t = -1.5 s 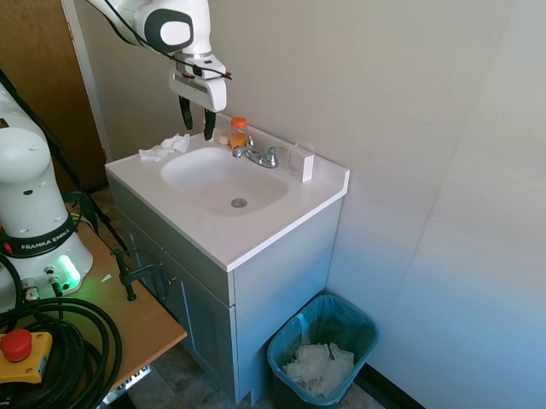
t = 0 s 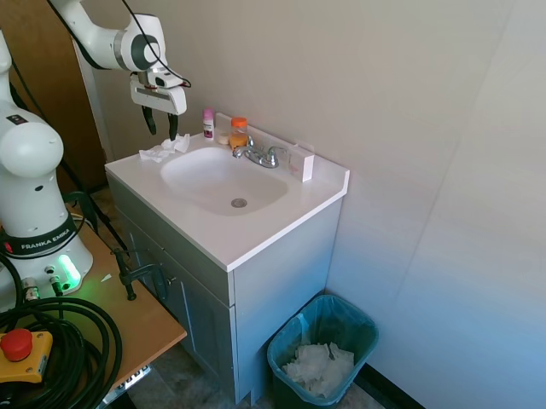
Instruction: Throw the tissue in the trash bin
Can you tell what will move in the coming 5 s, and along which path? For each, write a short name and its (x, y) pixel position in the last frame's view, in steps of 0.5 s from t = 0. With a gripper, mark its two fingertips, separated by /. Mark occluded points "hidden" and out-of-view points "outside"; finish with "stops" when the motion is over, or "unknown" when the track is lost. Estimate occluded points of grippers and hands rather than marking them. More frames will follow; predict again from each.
crumpled white tissue: (165, 147) (165, 148) (168, 148) (172, 146) (179, 124) (229, 90) (319, 84) (359, 168) (368, 227) (347, 277) (325, 327)
robot gripper: (154, 135)/(172, 140) (151, 149)/(169, 155) (156, 151)/(168, 158) (162, 148)/(169, 153) (170, 127)/(173, 131) (217, 97)/(220, 100) (300, 96)/(303, 100) (338, 172)/(339, 177) (352, 219)/(353, 225) (350, 204)/(354, 217) (348, 190)/(354, 210)

